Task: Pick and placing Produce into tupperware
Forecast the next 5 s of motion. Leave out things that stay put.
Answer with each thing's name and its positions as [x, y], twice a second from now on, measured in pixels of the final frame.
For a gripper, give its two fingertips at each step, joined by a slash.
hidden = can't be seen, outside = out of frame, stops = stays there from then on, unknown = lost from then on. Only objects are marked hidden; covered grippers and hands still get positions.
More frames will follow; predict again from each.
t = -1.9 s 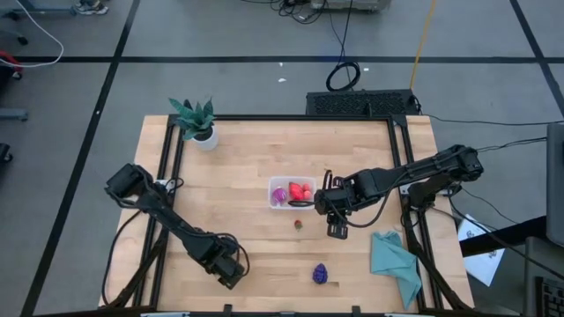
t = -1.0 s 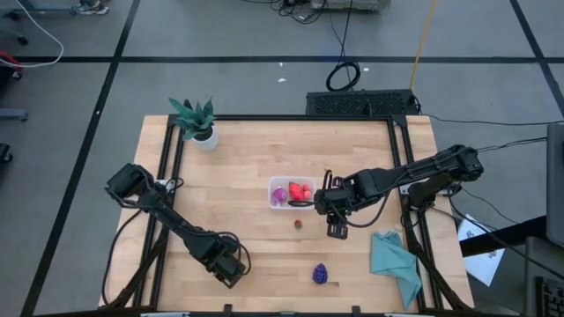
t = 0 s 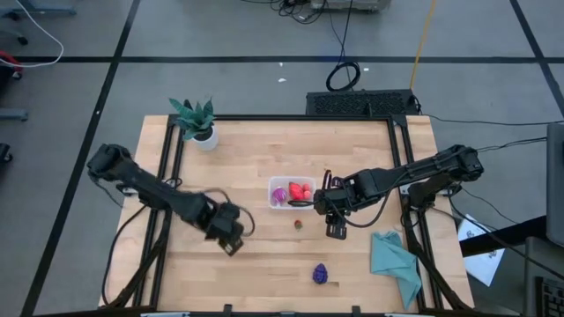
robot's left gripper: [225, 235]/[230, 241] [252, 182]/[256, 189] [265, 182]/[268, 189] [271, 177]/[274, 184] [275, 178]/[278, 185] [281, 183]/[283, 190] [285, 182]/[287, 190] [284, 182]/[287, 189] [283, 181]/[286, 190] [287, 180]/[290, 191] [298, 225]/[295, 238]
robot's right gripper: [327, 220]/[328, 210] [327, 220]/[328, 210] [336, 213]/[338, 204] [345, 201]/[348, 191] [350, 182]/[354, 173] [350, 176]/[354, 167] [348, 176]/[351, 167] stops

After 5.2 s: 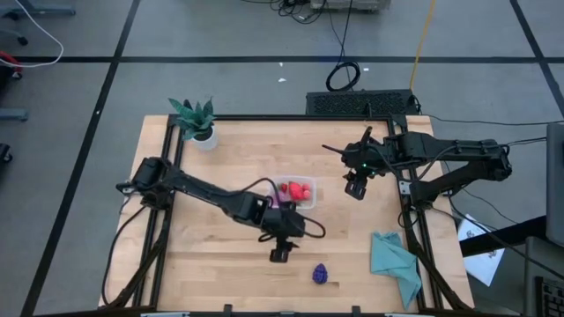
robot's left gripper: [301, 232]/[299, 246] [304, 248]/[303, 263] [285, 239]/[284, 255] [256, 191]/[258, 205] [234, 160]/[238, 174] [226, 138]/[233, 152] [227, 132]/[234, 146] stops
robot's right gripper: [344, 176]/[347, 167] [347, 176]/[350, 167] [343, 173]/[346, 164] [341, 228]/[343, 218] [326, 264]/[330, 255] [324, 261]/[332, 256] [322, 271]/[331, 270] [322, 284]/[332, 285] [324, 282]/[334, 283] [322, 284]/[332, 284] [318, 281]/[332, 283]

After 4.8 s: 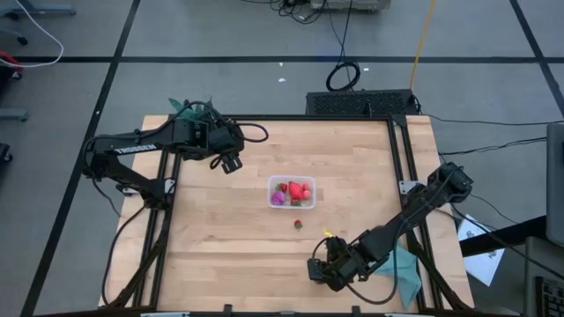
robot's right gripper: [319, 280]/[330, 281] [308, 285]/[326, 287] [307, 295]/[325, 294] [309, 286]/[327, 284] [311, 280]/[329, 279] [309, 281]/[325, 281] [308, 279]/[324, 279] [309, 277]/[321, 277] [306, 272]/[318, 272] [305, 258]/[315, 257] [298, 222]/[306, 218]

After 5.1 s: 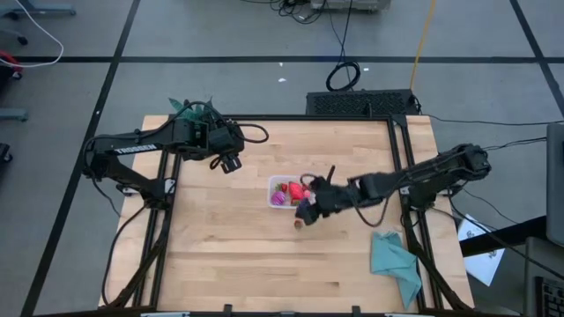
purple grape bunch: hidden [304, 184] [305, 176] [305, 171] hidden hidden hidden hidden hidden hidden hidden
robot's right gripper: [296, 214]/[304, 210] [297, 191]/[304, 186] [298, 182]/[305, 175] [300, 184]/[308, 175] [299, 189]/[306, 179] [303, 195]/[310, 185] [296, 193]/[303, 184] [296, 192]/[303, 184] [297, 195]/[305, 186] [299, 200]/[307, 191] [297, 199]/[304, 191]

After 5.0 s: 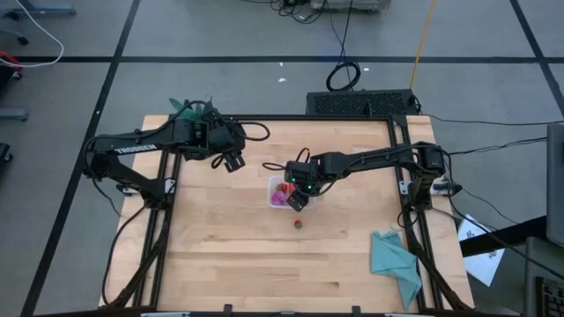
robot's right gripper: [297, 199]/[304, 191] [294, 201]/[304, 190] [289, 206]/[298, 196] [293, 213]/[302, 203] [300, 233]/[309, 221] [297, 235]/[309, 226] [298, 228]/[310, 224] [292, 225]/[304, 222] stops

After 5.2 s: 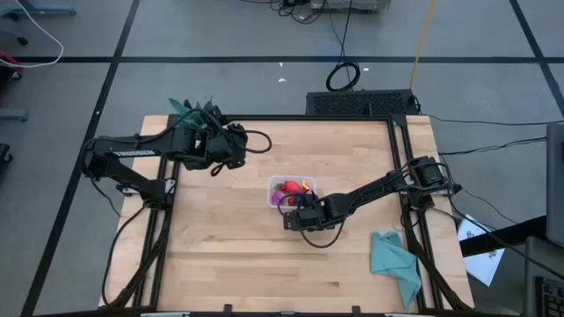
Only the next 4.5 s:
robot's left gripper: [234, 119]/[241, 133] [234, 119]/[241, 133] [234, 119]/[241, 134] [234, 119]/[241, 134] [237, 125]/[243, 140] [251, 151]/[254, 167] [271, 186]/[275, 202] [280, 227]/[286, 242] [308, 236]/[317, 249] [310, 242]/[322, 253]
robot's right gripper: [292, 224]/[304, 224] [295, 224]/[303, 224] [293, 224]/[300, 225] [296, 228]/[299, 228] [300, 237]/[303, 236] [328, 228]/[330, 226] [346, 201]/[348, 199] [355, 194]/[357, 191] [368, 181]/[369, 177] [369, 190]/[369, 187]

